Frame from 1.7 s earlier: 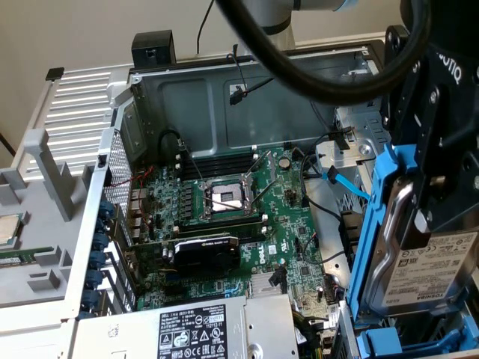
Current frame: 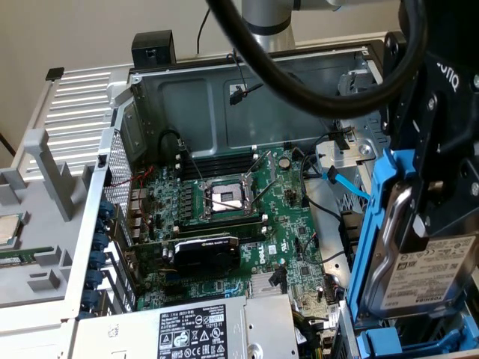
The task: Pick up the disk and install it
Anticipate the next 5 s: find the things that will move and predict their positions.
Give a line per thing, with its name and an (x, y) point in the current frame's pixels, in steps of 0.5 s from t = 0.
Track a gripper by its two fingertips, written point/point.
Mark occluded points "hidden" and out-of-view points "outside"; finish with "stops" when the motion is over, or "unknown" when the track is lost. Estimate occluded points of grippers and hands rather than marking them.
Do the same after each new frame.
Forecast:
hard disk in blue caddy: (412, 248) (412, 250) (411, 252) (410, 260) (407, 275) (403, 296) (398, 320) stops
black robot gripper: (412, 249)/(402, 222) (412, 251)/(401, 224) (411, 253)/(400, 226) (410, 255)/(398, 224) (410, 257)/(395, 215) (410, 259)/(392, 210) (410, 260)/(391, 210) (410, 260)/(391, 210) (410, 259)/(391, 209) (411, 257)/(392, 208) (415, 252)/(397, 204)

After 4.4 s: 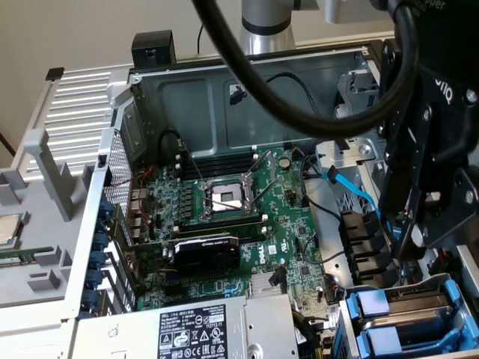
black robot gripper: (410, 258)/(391, 209) (415, 253)/(396, 204) (419, 247)/(401, 200) (423, 242)/(405, 196) (428, 237)/(410, 192) (433, 240)/(412, 183) (438, 244)/(413, 176) (438, 243)/(415, 175) (438, 242)/(417, 173) (451, 239)/(429, 171) (464, 237)/(440, 169)

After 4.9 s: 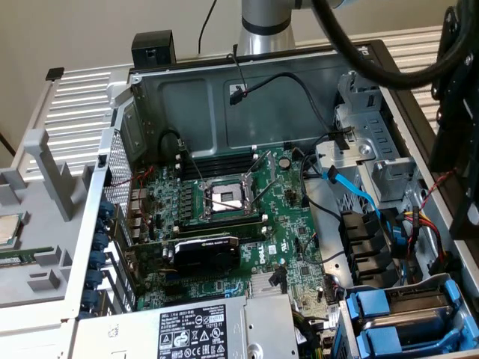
black robot gripper: (465, 237)/(441, 169) (459, 236)/(438, 170) (453, 235)/(435, 170) (447, 234)/(432, 171) (438, 241)/(425, 177) (431, 246)/(421, 184) (425, 252)/(419, 191) (421, 251)/(417, 191) (418, 251)/(415, 192) (415, 255)/(414, 196) (412, 258)/(412, 200)

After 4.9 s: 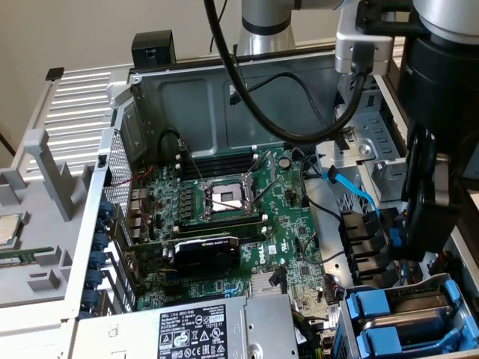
black robot gripper: (412, 258)/(412, 199) (412, 256)/(411, 205) (411, 254)/(411, 211) (410, 252)/(410, 216) (408, 250)/(408, 216) (405, 245)/(405, 212) (403, 239)/(403, 208) (404, 236)/(404, 206) (405, 235)/(405, 205) (408, 237)/(408, 207) (411, 239)/(410, 209)

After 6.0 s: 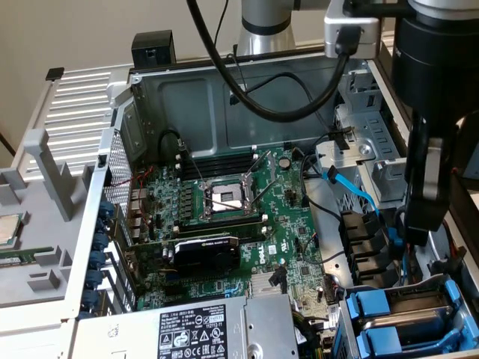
black robot gripper: (416, 243)/(415, 212) (416, 247)/(416, 215) (415, 248)/(415, 216) (415, 251)/(414, 218) (417, 248)/(416, 214) (423, 235)/(422, 200) (428, 225)/(426, 188) (429, 226)/(427, 188) (429, 226)/(427, 188) (429, 227)/(428, 189) (430, 234)/(428, 194)

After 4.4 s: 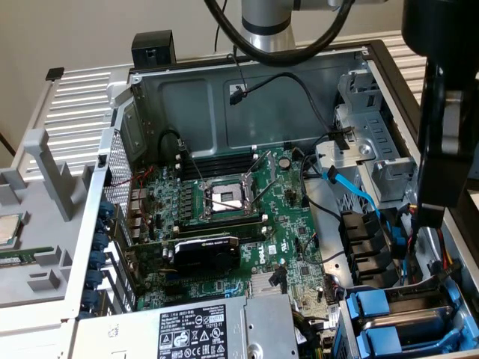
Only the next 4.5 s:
black robot gripper: (429, 226)/(427, 188) (430, 232)/(428, 193) (432, 239)/(429, 197) (432, 246)/(429, 202) (432, 254)/(427, 207) (432, 263)/(425, 213) (431, 271)/(423, 219) (431, 276)/(420, 222) (432, 279)/(418, 225) (432, 282)/(415, 228)

